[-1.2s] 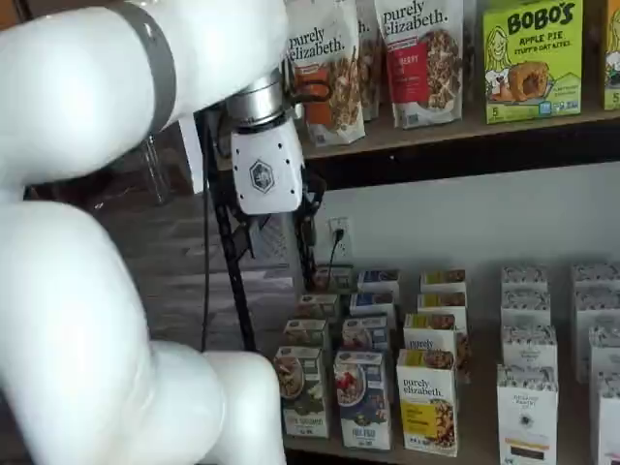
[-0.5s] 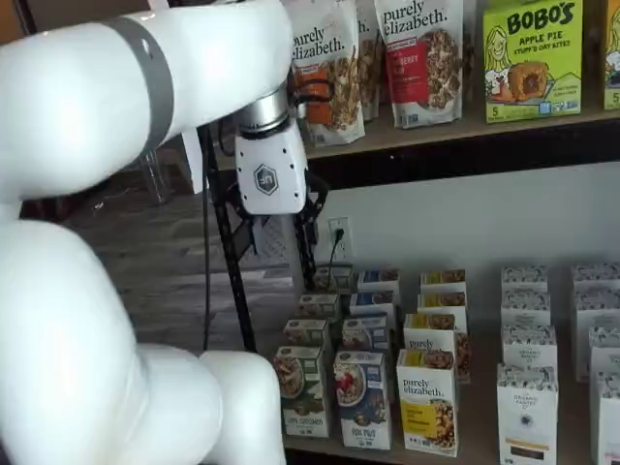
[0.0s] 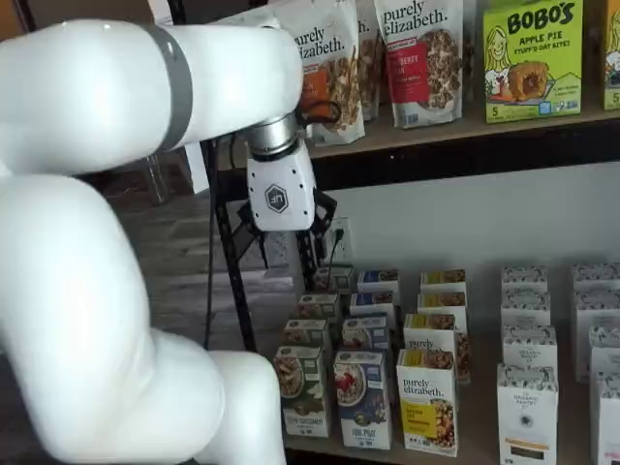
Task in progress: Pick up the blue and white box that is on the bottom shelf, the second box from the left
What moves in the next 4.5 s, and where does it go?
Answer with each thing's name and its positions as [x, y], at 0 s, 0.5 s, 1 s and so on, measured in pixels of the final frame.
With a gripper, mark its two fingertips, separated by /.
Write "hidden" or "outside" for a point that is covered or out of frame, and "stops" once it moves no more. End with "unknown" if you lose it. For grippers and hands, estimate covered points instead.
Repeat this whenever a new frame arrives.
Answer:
gripper: [273, 258]/[320, 257] [279, 284]/[325, 285] [286, 319]/[329, 320] [296, 338]/[337, 339] [301, 346]/[340, 347] [306, 352]/[344, 352] [310, 356]/[348, 356] [315, 358]/[352, 358] [320, 363]/[356, 363] [323, 367]/[359, 367]

